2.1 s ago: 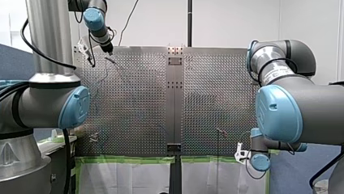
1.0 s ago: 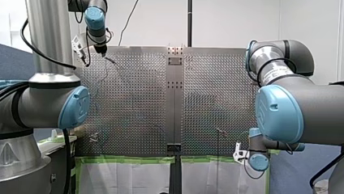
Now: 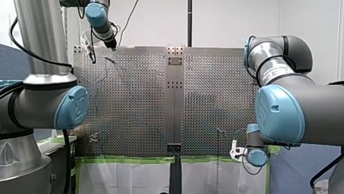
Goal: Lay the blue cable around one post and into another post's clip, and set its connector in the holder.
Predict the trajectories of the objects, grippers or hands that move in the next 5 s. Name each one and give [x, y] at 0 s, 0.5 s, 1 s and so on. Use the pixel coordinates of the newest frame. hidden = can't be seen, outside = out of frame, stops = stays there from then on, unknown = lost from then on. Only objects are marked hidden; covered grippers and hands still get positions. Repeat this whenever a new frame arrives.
robot's left gripper: [112, 45] [129, 54] [139, 73] [143, 92] [150, 102] [165, 111] [175, 111] [181, 110] [184, 109] [179, 117] [180, 133]
robot's right gripper: [248, 155] [250, 149] [250, 148] [245, 145] [242, 144] stops

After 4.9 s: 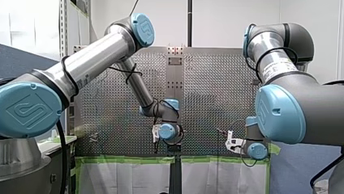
robot's left gripper: [179, 130] [179, 143] [179, 157] [177, 168] [180, 161] [179, 159] [178, 156] stops

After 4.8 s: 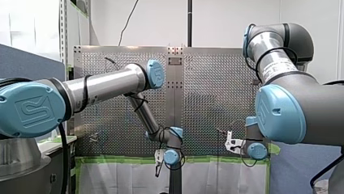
blue cable: [148, 121] [148, 121] [148, 121] [148, 121] [150, 121] [153, 121] [156, 121] [158, 121] [160, 120] stops
robot's left gripper: [179, 156] [179, 156] [179, 157] [178, 157] [186, 151] [198, 151] [203, 147] [204, 146] [208, 141] [210, 141] [210, 139]
robot's right gripper: [240, 145] [240, 145] [240, 145] [240, 145] [244, 145] [250, 144] [254, 142] [255, 139] [259, 127] [263, 127] [264, 127]

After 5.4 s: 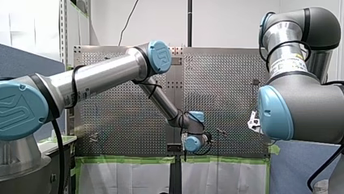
robot's left gripper: [209, 137] [207, 136] [205, 136] [204, 136] [203, 136] [202, 136] [203, 137] [206, 138] [208, 135] [209, 142] [207, 143]

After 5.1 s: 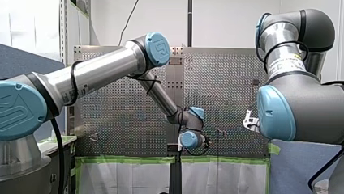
robot's left gripper: [207, 143] [207, 143] [207, 144] [204, 133] [196, 123] [190, 120] [184, 113] [177, 105] [171, 99] [162, 100] [153, 106]

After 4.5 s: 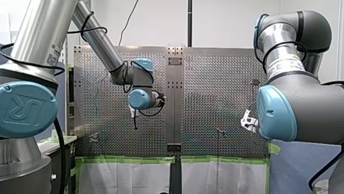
blue cable: [163, 121] [163, 121] [164, 121] [167, 118] [169, 113] [170, 111] [171, 111] [172, 109] [173, 108] stops
robot's left gripper: [162, 100] [153, 106] [145, 114] [143, 116] [142, 116] [141, 117] [140, 118] stops
robot's right gripper: [256, 124] [255, 122] [248, 111] [245, 102] [249, 92] [250, 89] [251, 89] [254, 85] [257, 84] [260, 82] [260, 80]

